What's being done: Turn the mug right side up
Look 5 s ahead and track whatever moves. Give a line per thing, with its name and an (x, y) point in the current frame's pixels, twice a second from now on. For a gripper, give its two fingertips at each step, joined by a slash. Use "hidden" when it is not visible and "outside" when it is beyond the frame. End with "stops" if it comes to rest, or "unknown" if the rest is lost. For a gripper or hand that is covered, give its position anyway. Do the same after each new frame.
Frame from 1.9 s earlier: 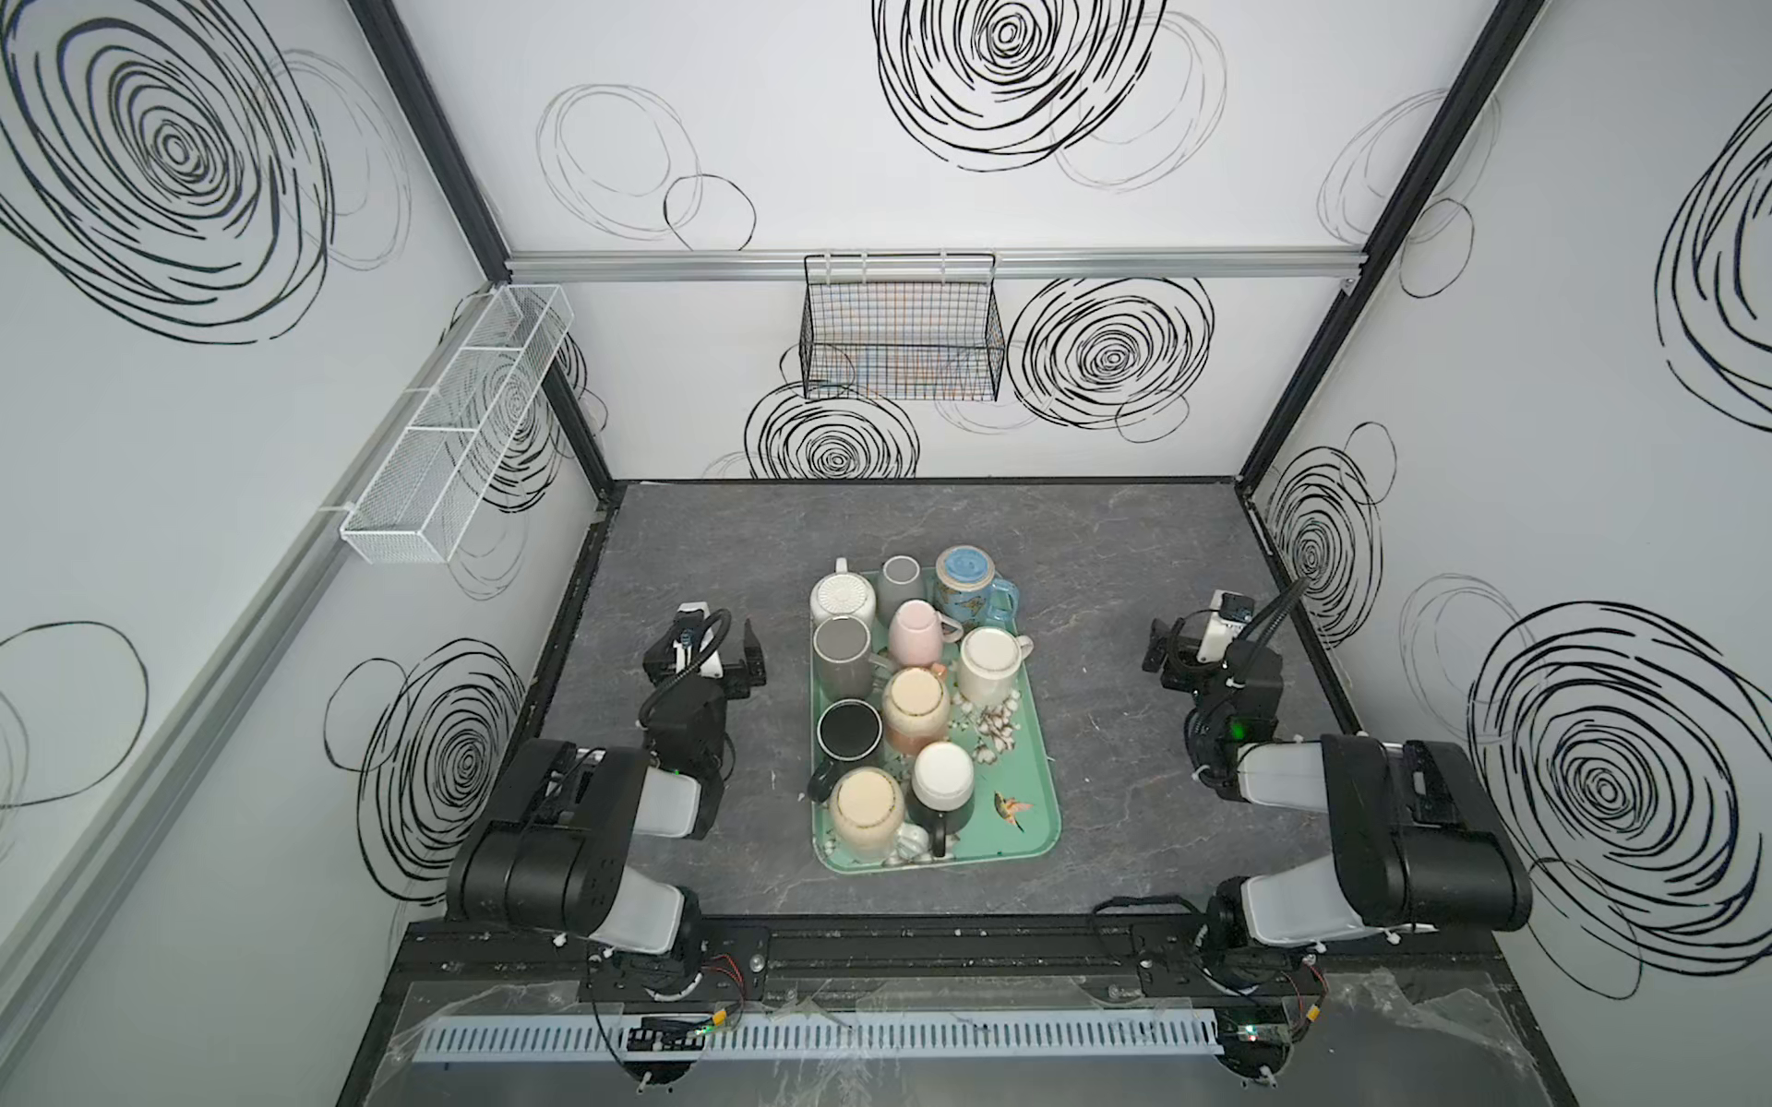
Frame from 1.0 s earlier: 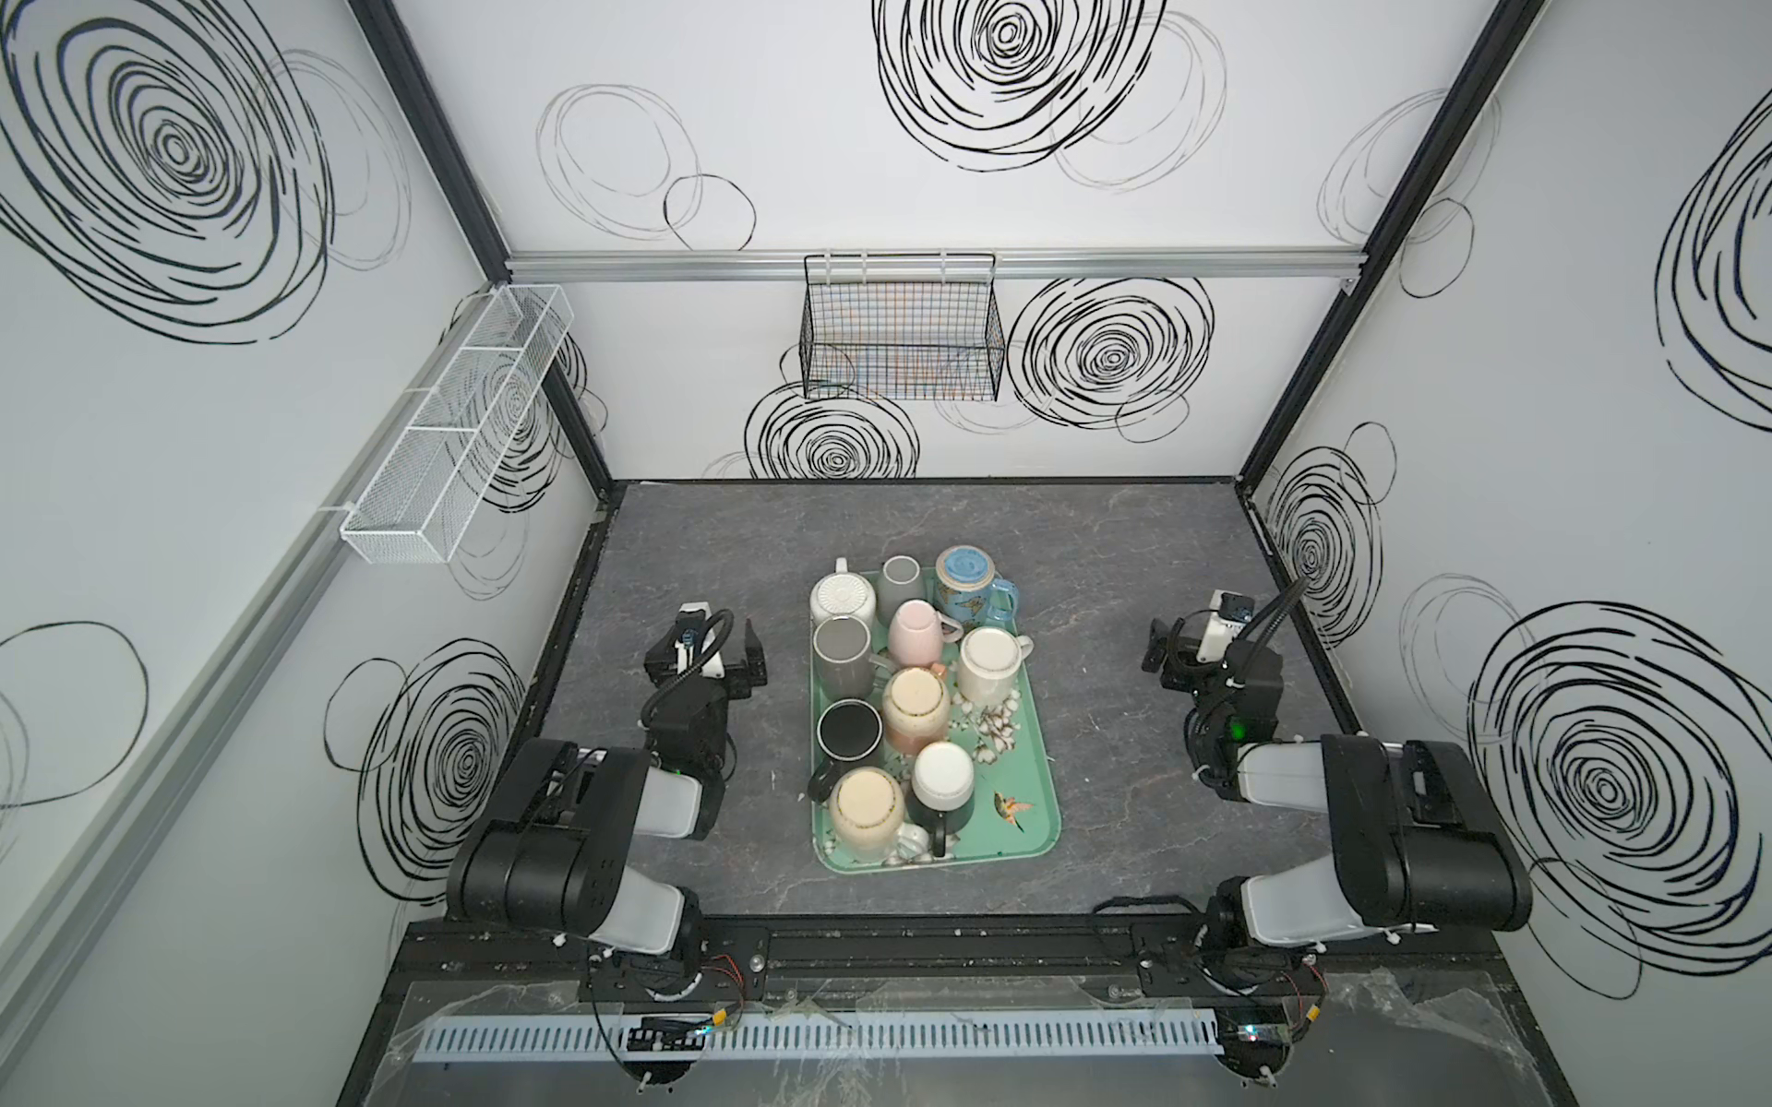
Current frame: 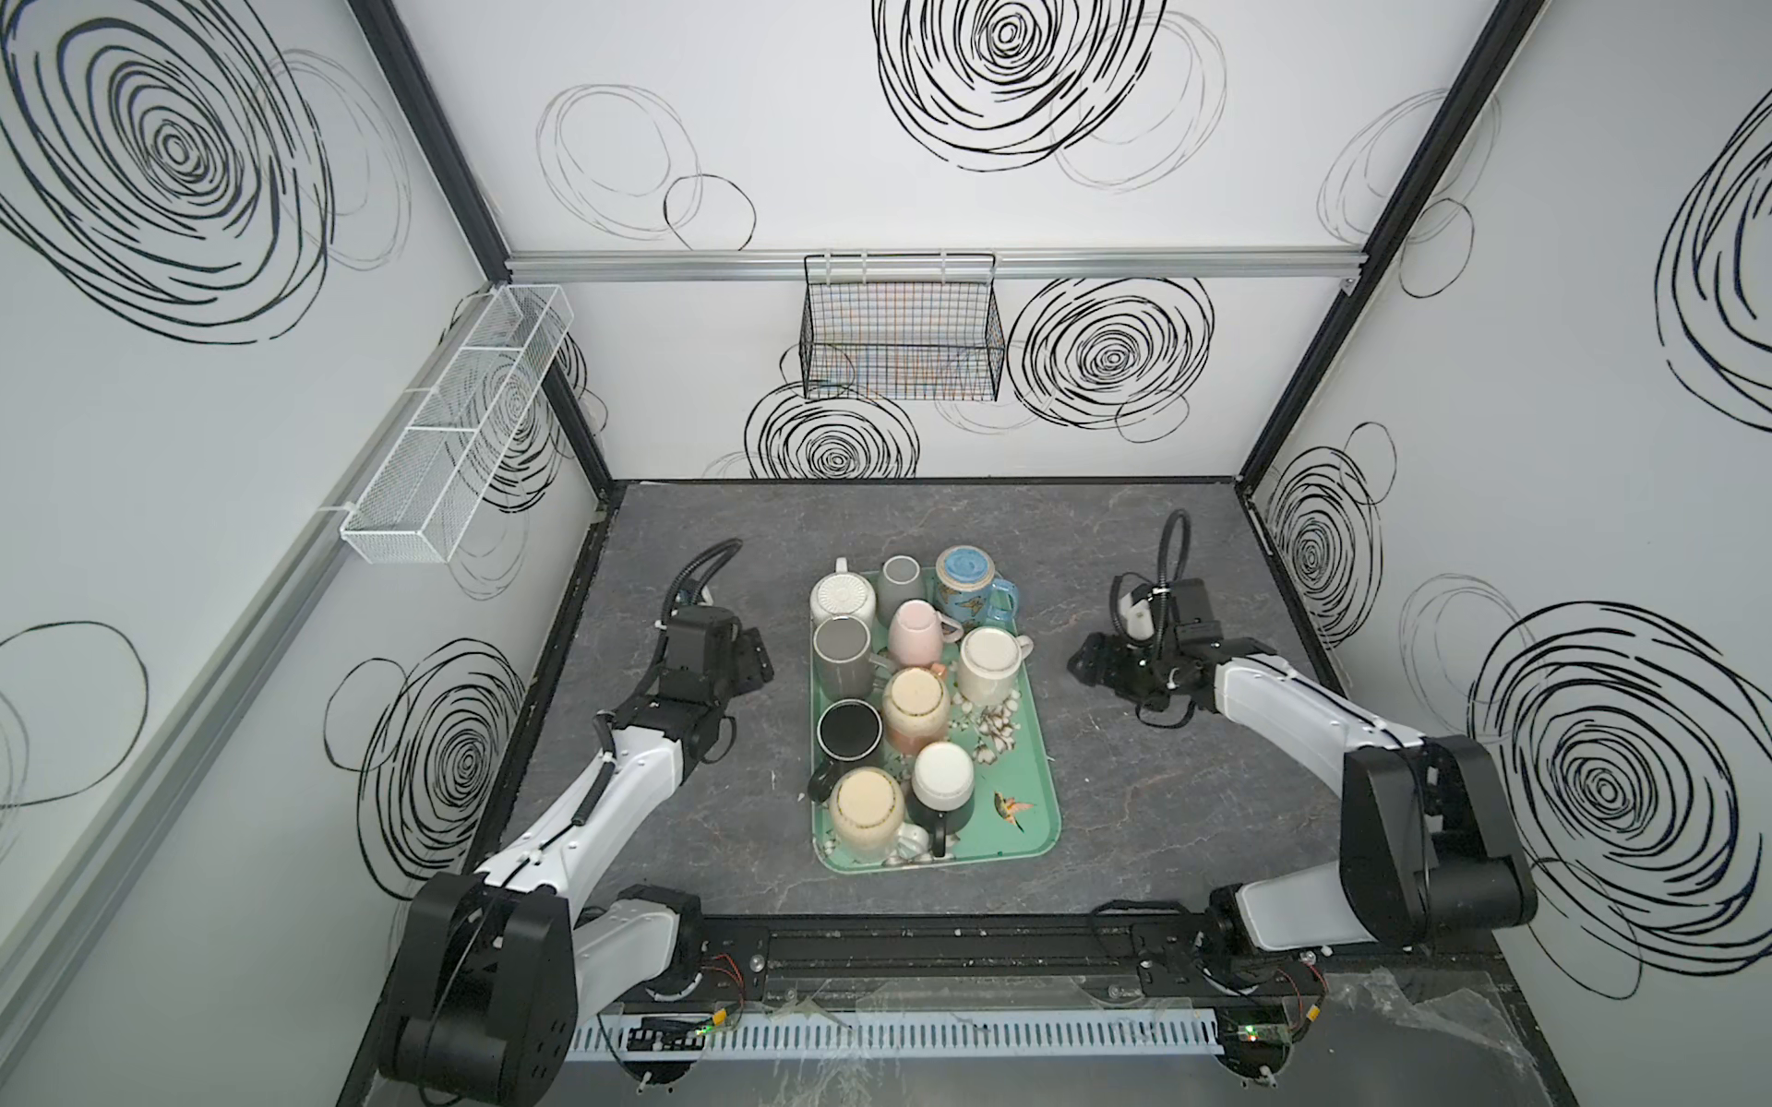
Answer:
green floral tray: (930, 731) (930, 731) (917, 720) (860, 668) (782, 616) (725, 597) (710, 595) stops
white mug with red interior: (991, 664) (991, 664) (978, 656) (923, 616) (846, 569) (791, 552) (779, 553) (776, 555) (776, 559) (776, 575) (773, 601)
black mug with white base: (941, 792) (940, 792) (924, 780) (862, 724) (785, 665) (721, 644) (704, 642) stops
round beige mug: (867, 811) (866, 810) (849, 797) (788, 742) (715, 686) (654, 662) (640, 659) stops
black mug: (847, 742) (848, 741) (840, 728) (786, 676) (715, 622) (665, 603) (654, 601) hidden hidden hidden hidden
cream and orange mug: (916, 708) (916, 708) (904, 699) (849, 651) (776, 597) (726, 578) stops
pink mug: (916, 634) (916, 634) (905, 626) (858, 586) (784, 540) (732, 523) (720, 520) hidden hidden (720, 520) (720, 520)
tall gray mug: (842, 656) (841, 656) (831, 646) (785, 599) (724, 547) (672, 528) stops
wide white mug: (842, 598) (841, 598) (832, 591) (789, 553) (720, 510) (671, 494) (657, 493) stops
small gray mug: (900, 584) (899, 584) (889, 577) (844, 540) (773, 498) (723, 481) stops
blue patterned mug: (966, 587) (966, 586) (955, 577) (907, 542) (832, 501) (779, 486) stops
robot's left gripper: (708, 659)/(758, 643) (784, 733)/(816, 722) (808, 696)/(812, 695) (752, 642)/(755, 640) (685, 588)/(701, 579) (657, 561)/(679, 549) (684, 546)/(709, 536) (758, 505)/(789, 499) (758, 517)/(799, 515) (769, 535)/(804, 537) (788, 562)/(822, 569)
robot's right gripper: (1071, 666)/(1113, 681) (1020, 730)/(1053, 745) (1023, 750)/(1024, 750) (948, 688)/(948, 688) (870, 633)/(871, 633) (814, 621)/(814, 621) (801, 622)/(804, 623) (823, 597)/(840, 599) (853, 582)/(874, 582) (851, 549)/(870, 545) (827, 552)/(846, 543)

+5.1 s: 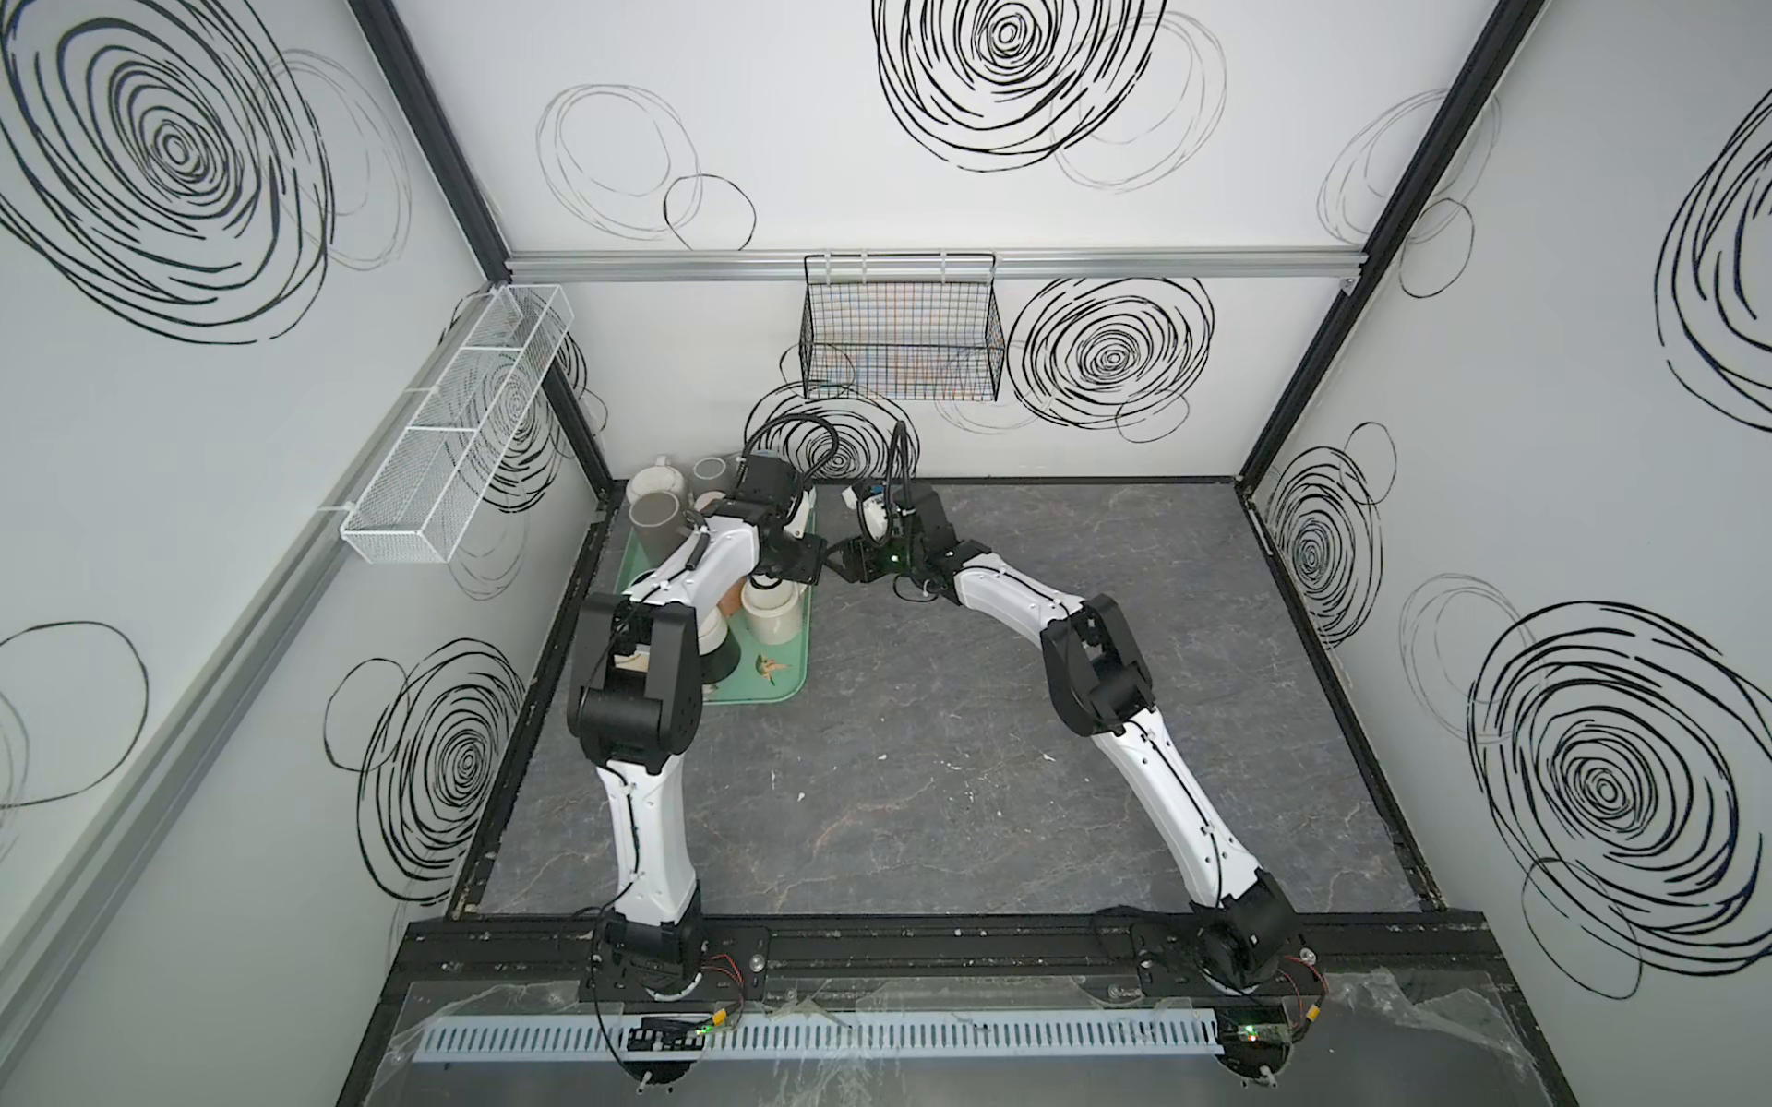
white mug with red interior: (772, 606) (772, 609) (770, 631) (768, 635) (763, 637) (759, 634) (766, 634) (810, 605) (862, 512) (876, 464) (875, 464)
robot's left gripper: (787, 561)/(822, 567) (771, 556)/(807, 556) (734, 599)/(770, 591) (719, 643)/(755, 631) (717, 654)/(755, 641) (716, 663)/(754, 649) (711, 650)/(749, 635) (737, 647)/(769, 630) (821, 611)/(851, 599) (874, 546)/(891, 541) (890, 518)/(898, 514)
robot's right gripper: (821, 556)/(840, 547) (789, 566)/(803, 554) (796, 597)/(800, 594) (794, 629)/(802, 618) (788, 634)/(795, 622) (783, 641)/(788, 631) (790, 635)/(793, 629) (833, 618)/(838, 614) (889, 537)/(893, 535) (906, 496)/(908, 495) (904, 503)/(904, 502)

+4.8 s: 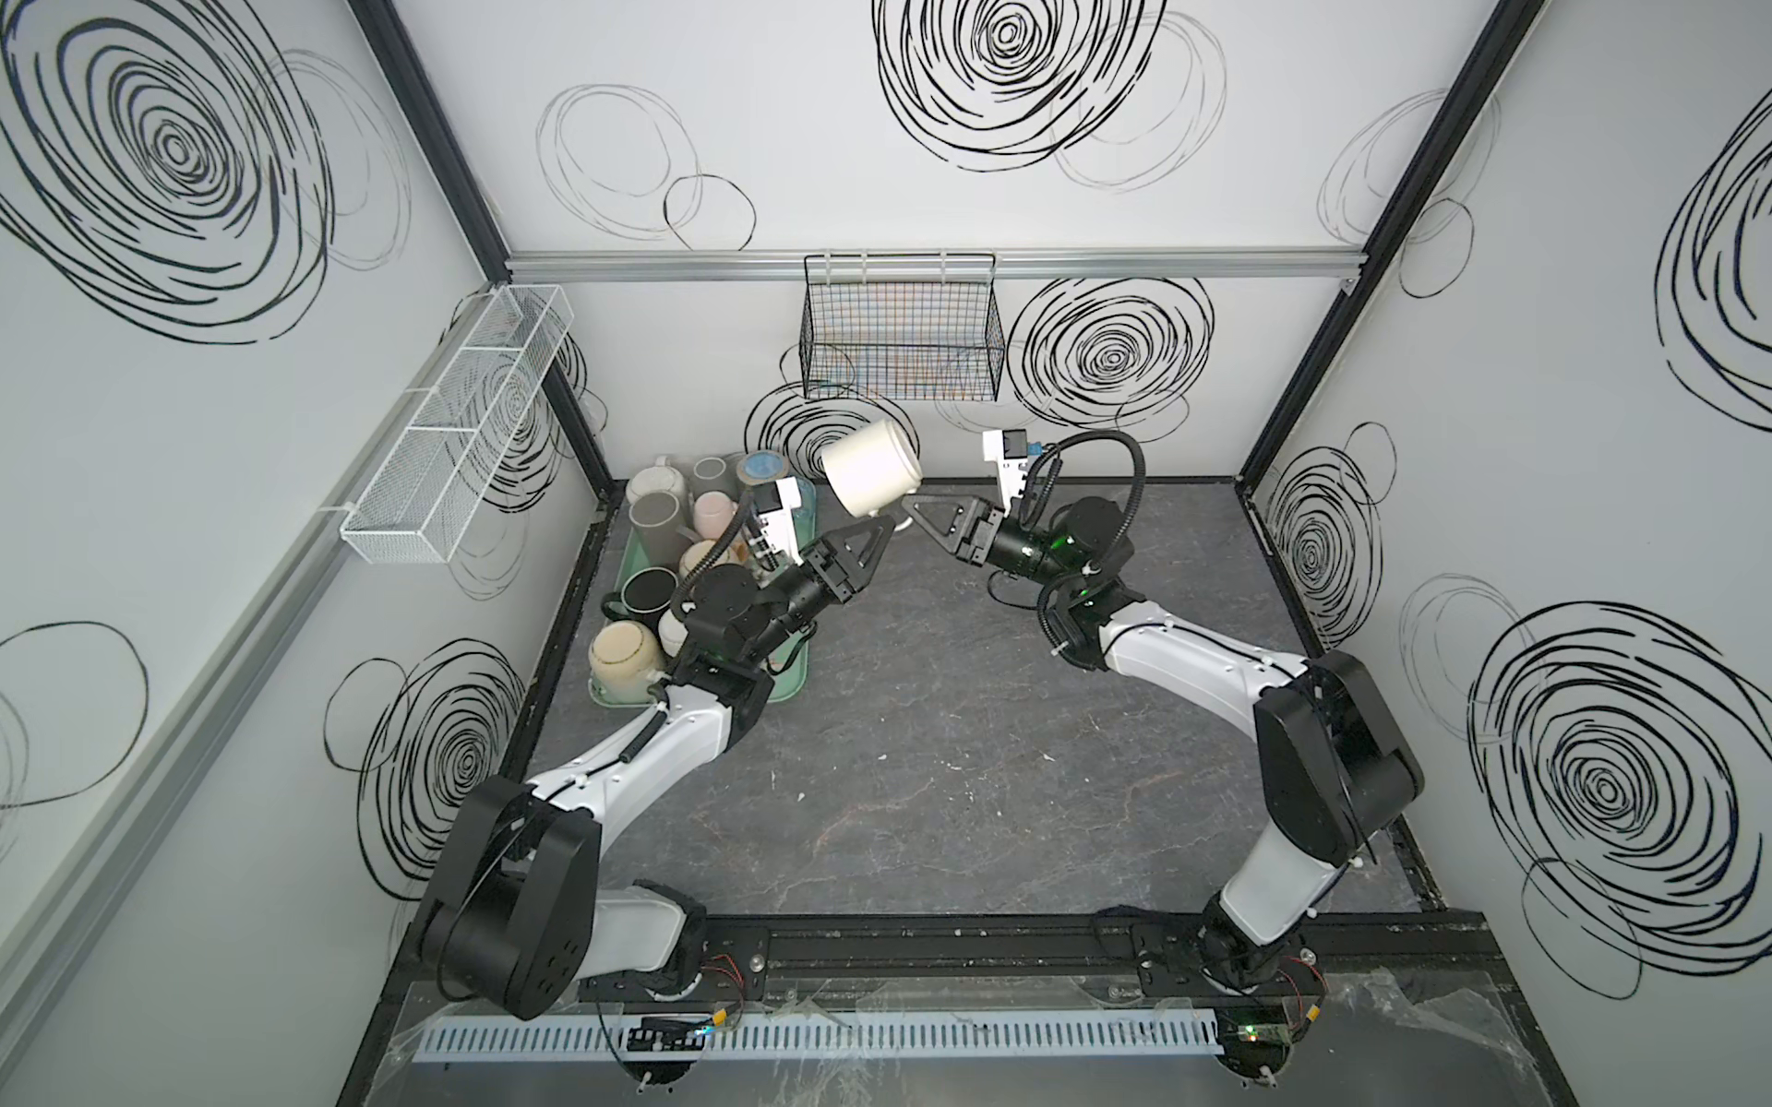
white mug with red interior: (869, 468) (884, 458) (907, 485) (925, 531) (942, 553) stops
robot's left gripper: (882, 526)/(893, 522) (903, 508)/(905, 507) (911, 519)/(917, 520) (886, 554)/(893, 559) (914, 556)/(918, 563) (912, 537)/(923, 556) (900, 518)/(918, 548) (885, 523)/(913, 554) (741, 539)/(789, 550) (628, 623)/(679, 611) (646, 629)/(694, 614)
robot's right gripper: (904, 501)/(905, 500) (910, 498)/(910, 498) (938, 524)/(952, 519) (1036, 556)/(1060, 559) (1059, 578)/(1084, 584) (1055, 584)/(1080, 592) (1054, 584)/(1079, 592) (1047, 586)/(1072, 592) (960, 628)/(985, 627) (890, 657)/(913, 652) (865, 676)/(889, 669)

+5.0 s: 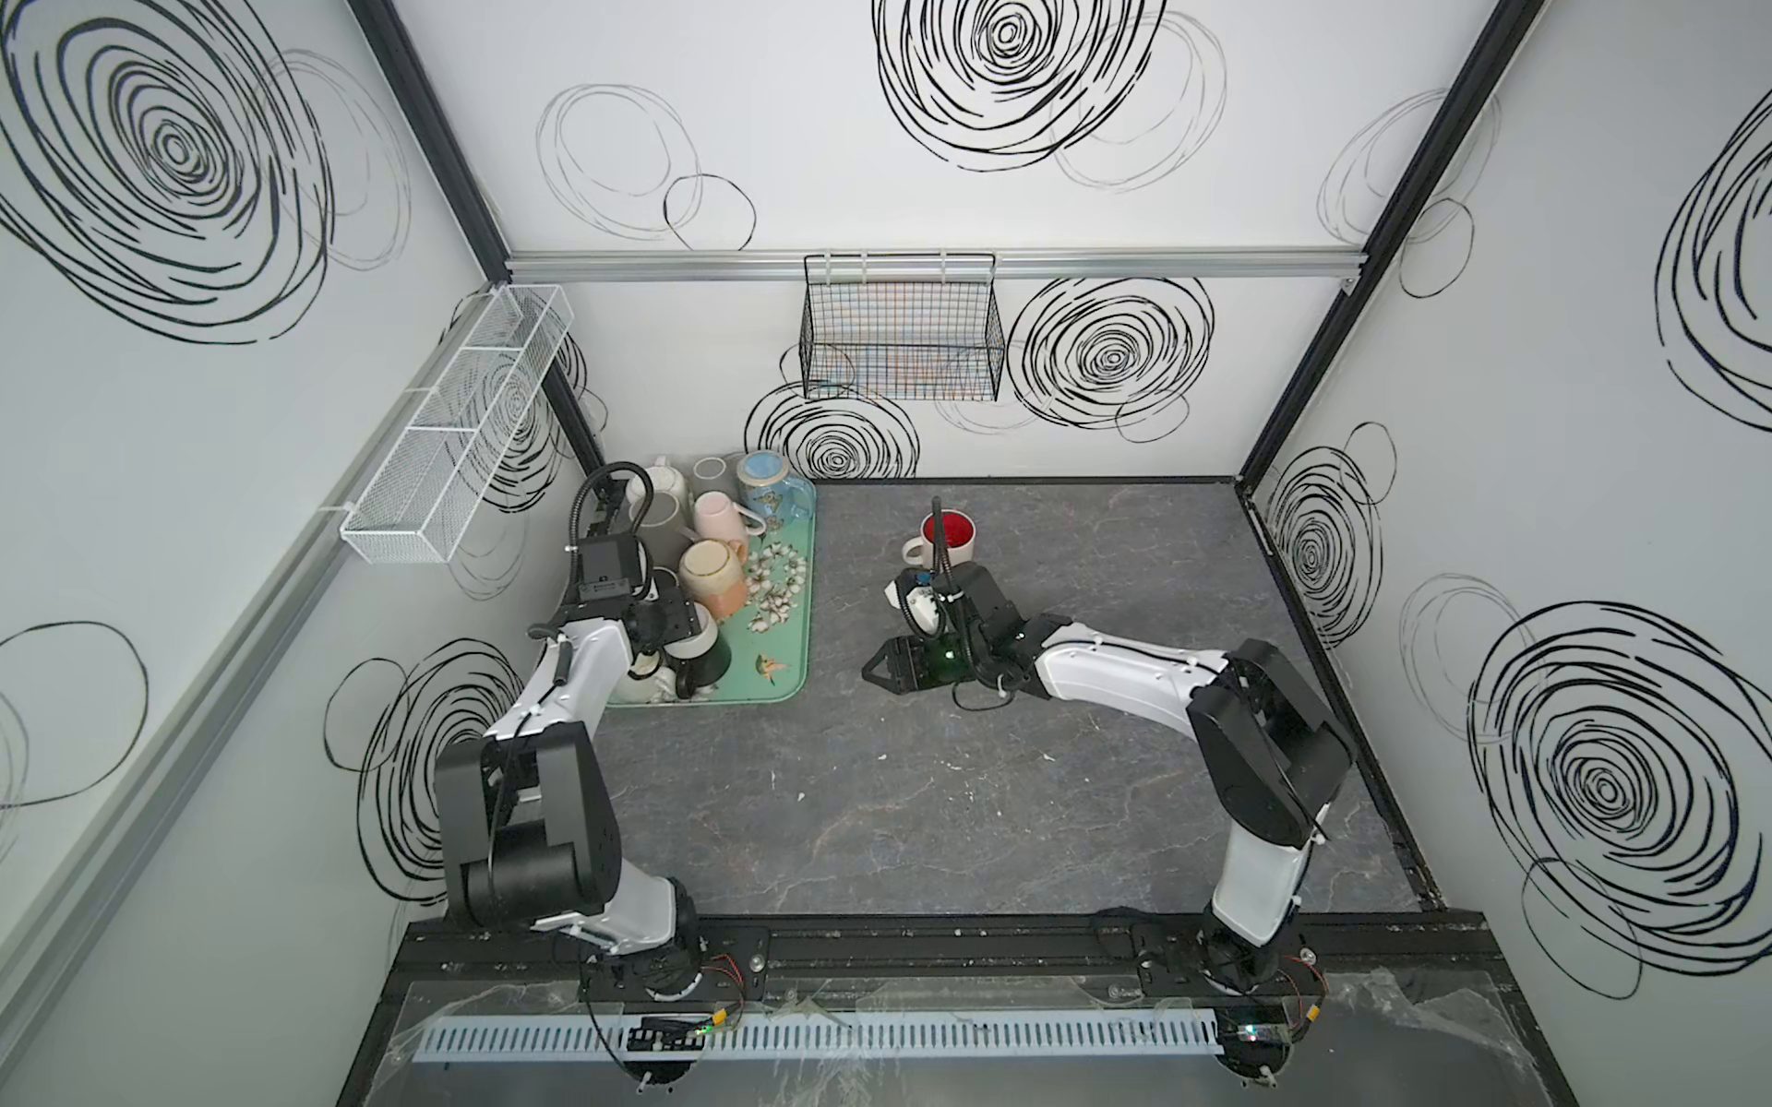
black mug with white base: (695, 642) (710, 639) (722, 637) (748, 634) (768, 634) (769, 637) (770, 637) (770, 637) (765, 637) stops
robot's left gripper: (646, 628)/(694, 613) (660, 625)/(707, 611) (675, 630)/(719, 617) (746, 621)/(784, 607) (738, 636)/(777, 620) (745, 667)/(785, 658) (756, 674)/(789, 667) (756, 667)/(780, 660) (754, 664)/(773, 659) (744, 659)/(760, 654) (749, 653)/(757, 650)
robot's right gripper: (864, 676)/(888, 670) (861, 675)/(885, 669) (855, 679)/(878, 673) (842, 677)/(867, 671) (805, 674)/(834, 663) (824, 687)/(854, 678) (844, 676)/(874, 669) (848, 678)/(878, 670) stops

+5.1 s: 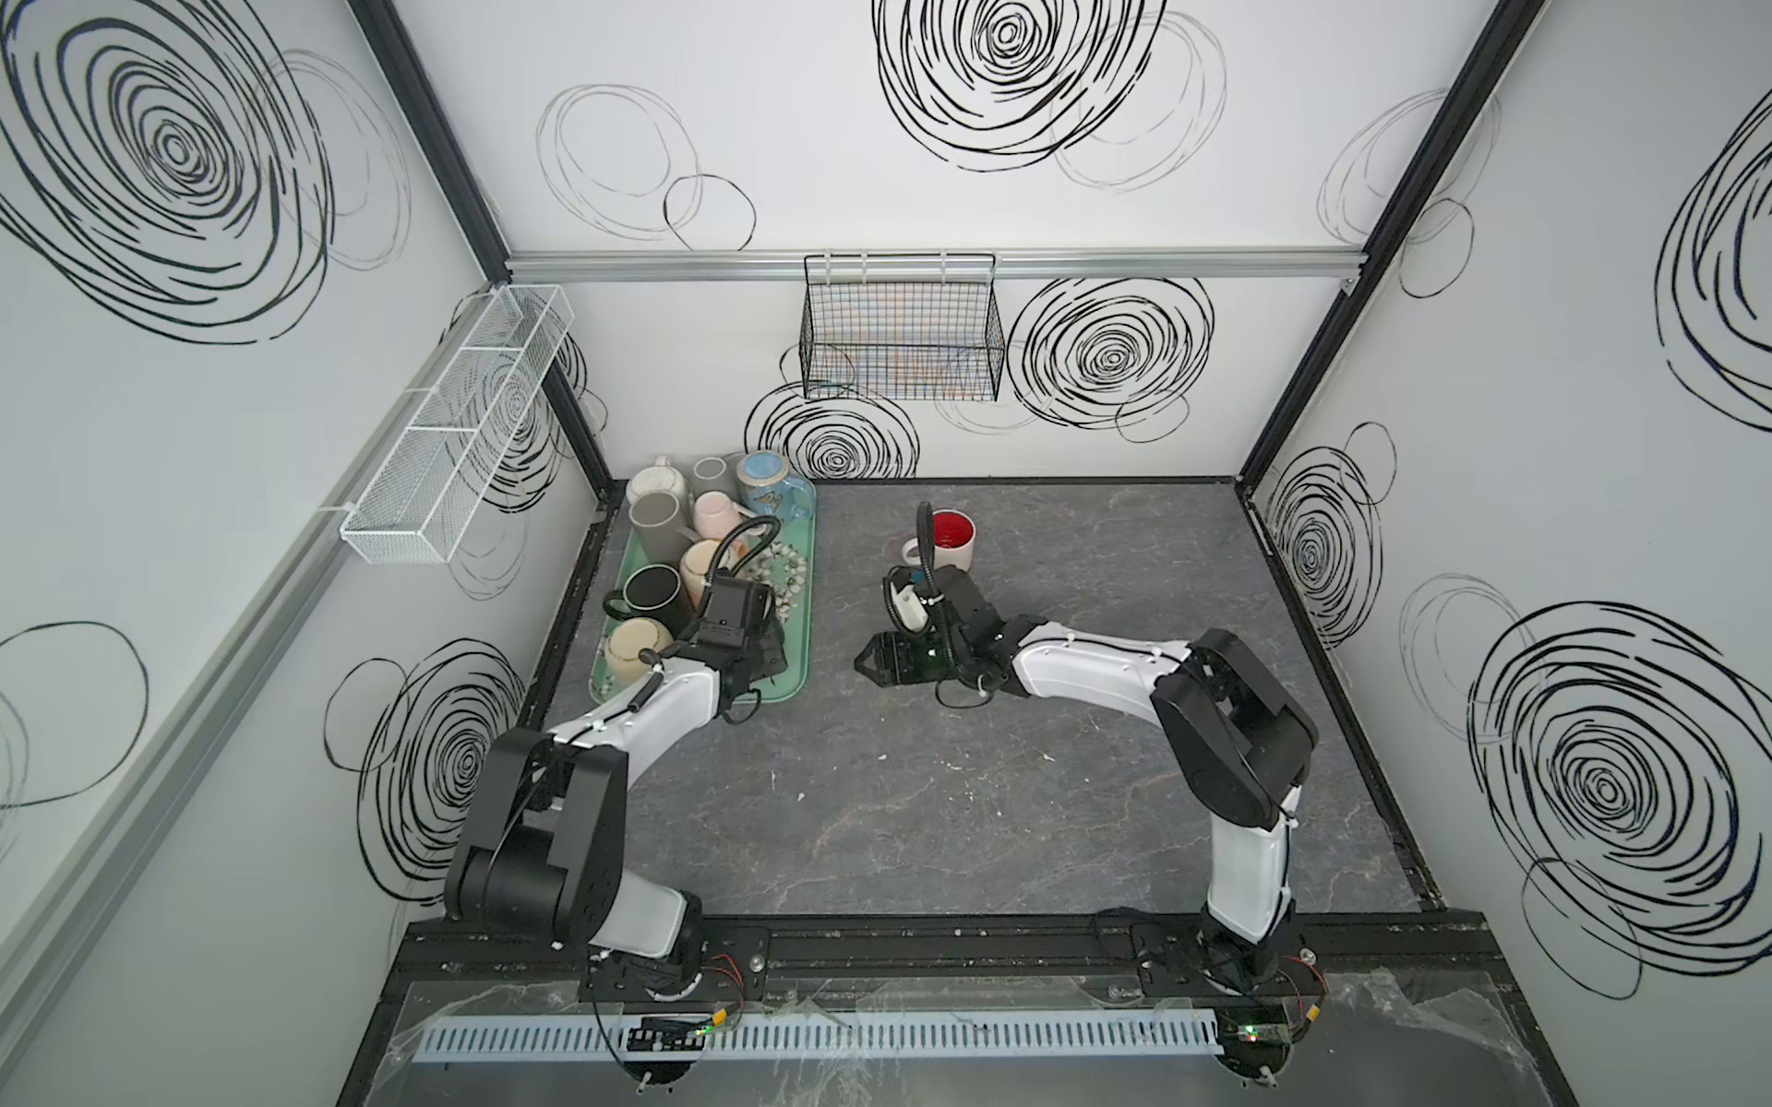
black mug with white base: (753, 634) (767, 581) (842, 523) (900, 484) (914, 481) (941, 477) (1017, 466) (1074, 509) (1052, 558) (1019, 548) (1015, 542)
robot's left gripper: (751, 651)/(760, 648) (771, 615)/(778, 611) (848, 561)/(855, 558) (905, 528)/(911, 526) (926, 527)/(932, 525) (935, 536)/(943, 534) (925, 527)/(940, 524) (896, 552)/(918, 548) (909, 588)/(933, 586) (895, 586)/(919, 583) (890, 586)/(915, 583)
robot's right gripper: (859, 663)/(888, 659) (905, 588)/(930, 592) (937, 554)/(949, 563) (938, 537)/(939, 546) (940, 522)/(938, 526) (951, 528)/(950, 529) (1044, 503)/(1046, 503) (1119, 530)/(1124, 527) (1089, 573)/(1092, 568) (1048, 546)/(1051, 542) (1037, 536)/(1040, 529)

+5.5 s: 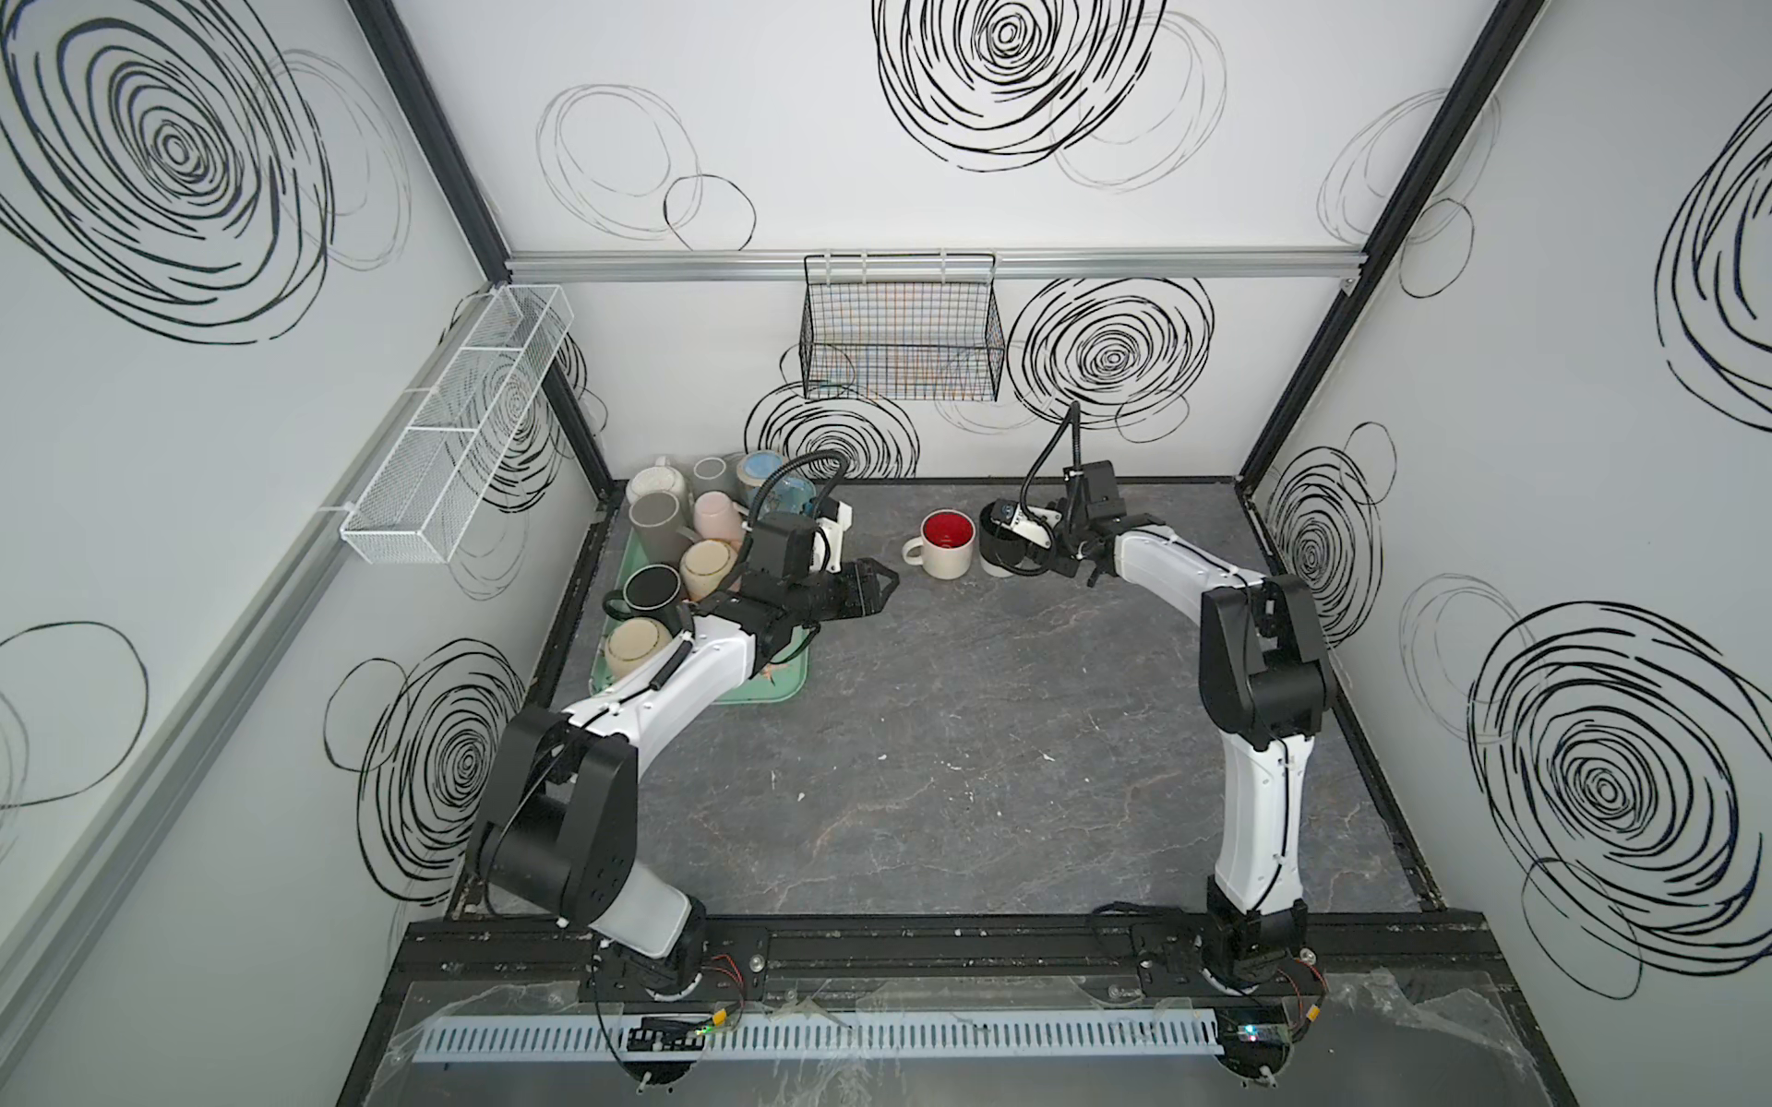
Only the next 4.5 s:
round beige mug: (642, 656) hidden (642, 656) (648, 656) (696, 649) (725, 645) hidden hidden hidden hidden
robot's left gripper: (871, 582)/(898, 579) (701, 580)/(747, 564) (598, 646)/(662, 622) (593, 648)/(652, 626) (645, 633)/(696, 619) (723, 609)/(772, 604) (726, 569)/(782, 567) (748, 654)/(795, 641) (753, 675)/(790, 660) (749, 671)/(777, 658)
robot's right gripper: (1034, 546)/(1043, 521) (1038, 544)/(1051, 515) (958, 607)/(974, 577) (869, 689)/(885, 666) (863, 684)/(880, 663) (874, 697)/(894, 678) (885, 692)/(908, 674) (915, 656)/(942, 644) (934, 666)/(962, 656) (944, 660)/(971, 651)

